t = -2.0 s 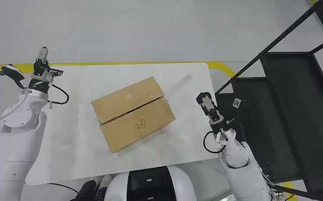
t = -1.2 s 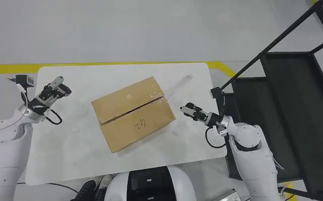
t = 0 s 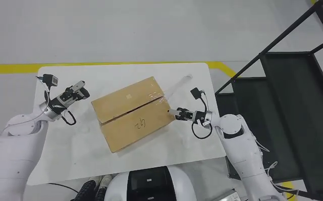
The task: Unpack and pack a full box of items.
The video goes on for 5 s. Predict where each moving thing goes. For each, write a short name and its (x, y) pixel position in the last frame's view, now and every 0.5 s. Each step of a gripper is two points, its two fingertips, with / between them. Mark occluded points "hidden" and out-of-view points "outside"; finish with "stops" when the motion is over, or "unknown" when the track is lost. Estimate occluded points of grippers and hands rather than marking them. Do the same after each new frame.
cardboard box: (133, 115) (130, 117) (124, 117) stops
robot's left gripper: (88, 89)/(83, 83) (84, 77)/(76, 68) (72, 85)/(64, 76) (74, 82)/(58, 74) (79, 84)/(61, 76) (74, 82)/(55, 74) (72, 81)/(51, 73) (72, 82)/(48, 73) (74, 84)/(46, 75) (78, 98)/(43, 87) (96, 112)/(70, 99)
robot's right gripper: (168, 111)/(176, 113) (160, 125)/(169, 126) (151, 133)/(161, 133) (164, 128)/(170, 121) (158, 117)/(163, 111) (154, 120)/(158, 116) (158, 143)/(154, 134) (144, 168)/(151, 156) (141, 162)/(152, 149) (150, 173)/(151, 154) (154, 171)/(152, 154)

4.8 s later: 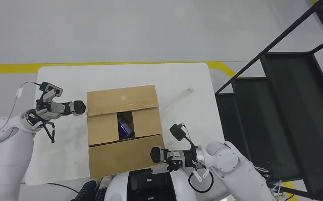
robot's left gripper: (86, 105)/(52, 90) (97, 113)/(74, 102) (104, 122)/(86, 109) (99, 116)/(78, 103) (99, 93)/(68, 77) (103, 65)/(79, 44) (100, 73)/(96, 55) (98, 76)/(93, 57) (83, 82)/(63, 67) (86, 112)/(65, 103) (88, 110)/(68, 102)
robot's right gripper: (153, 173)/(151, 154) (155, 169)/(153, 153) (155, 169)/(153, 153) (155, 170)/(153, 153) (155, 170)/(153, 153) (155, 169)/(153, 153) (155, 170)/(153, 153) (155, 170)/(153, 153) (144, 156)/(147, 143) (119, 130)/(135, 127) (114, 136)/(131, 132)

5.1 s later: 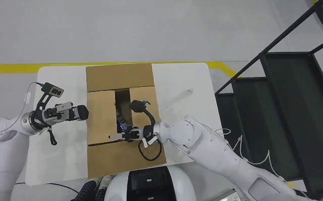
robot's left gripper: (90, 111)/(70, 104) (83, 109)/(60, 103) (60, 105)/(11, 109) (73, 104)/(45, 91) (79, 108)/(65, 90) (78, 103)/(62, 86) (104, 104)/(102, 97) (127, 101)/(138, 92) (137, 98)/(144, 89) (151, 99)/(154, 92) (144, 91)/(145, 84)
robot's right gripper: (109, 137)/(128, 133) (89, 141)/(111, 136) (61, 163)/(83, 147) (47, 170)/(72, 153) (67, 173)/(88, 146) (96, 165)/(111, 141) (119, 150)/(130, 133) (136, 145)/(143, 131) (128, 153)/(137, 136) (122, 157)/(135, 139) (154, 127)/(168, 126)

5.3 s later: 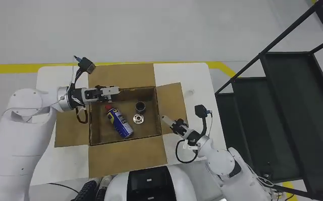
dark metal cylinder: (140, 108) (140, 108) (140, 108) (140, 108) (140, 108) (140, 108) (140, 108) (140, 108) (138, 108) (135, 108) (134, 109)
robot's left gripper: (120, 93)/(119, 90) (84, 99)/(71, 94) (77, 102)/(57, 95) stops
robot's right gripper: (162, 118)/(176, 123) (156, 114)/(173, 122) (131, 123)/(157, 118) (117, 120)/(147, 113) (119, 114)/(148, 109) (122, 114)/(151, 110) (123, 112)/(151, 109) (123, 108)/(150, 106) (125, 106)/(150, 104) (130, 105)/(140, 104) (124, 106)/(135, 104)

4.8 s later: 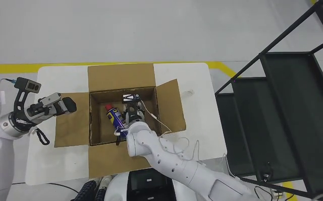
dark metal cylinder: (132, 108) (136, 110) (161, 108) (192, 102) (207, 100) (204, 101) stops
robot's right gripper: (125, 106)/(136, 105) (128, 107)/(140, 104) (154, 105)/(165, 101) (194, 97)/(203, 97) (206, 93)/(215, 97) (203, 94)/(212, 98) (202, 94)/(210, 98) (201, 95)/(209, 99) (196, 93)/(215, 102) (198, 85)/(222, 94) (164, 97)/(193, 88)

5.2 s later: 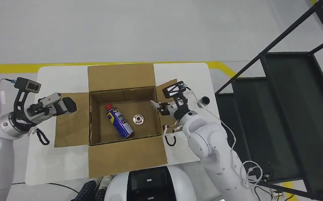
blue spray can with red cap: (120, 122) (120, 122) (120, 122) (120, 122) (120, 122) (119, 122) (118, 122) (118, 122) (119, 116) (128, 108) (132, 105)
robot's right gripper: (149, 103)/(178, 90) (125, 113)/(151, 100) (125, 114)/(151, 100) (125, 114)/(151, 100) (114, 118)/(138, 100) (112, 127)/(132, 108) (109, 131)/(129, 112) (112, 127)/(124, 116) (107, 121)/(121, 110) (116, 112)/(132, 101) (119, 110)/(136, 99)

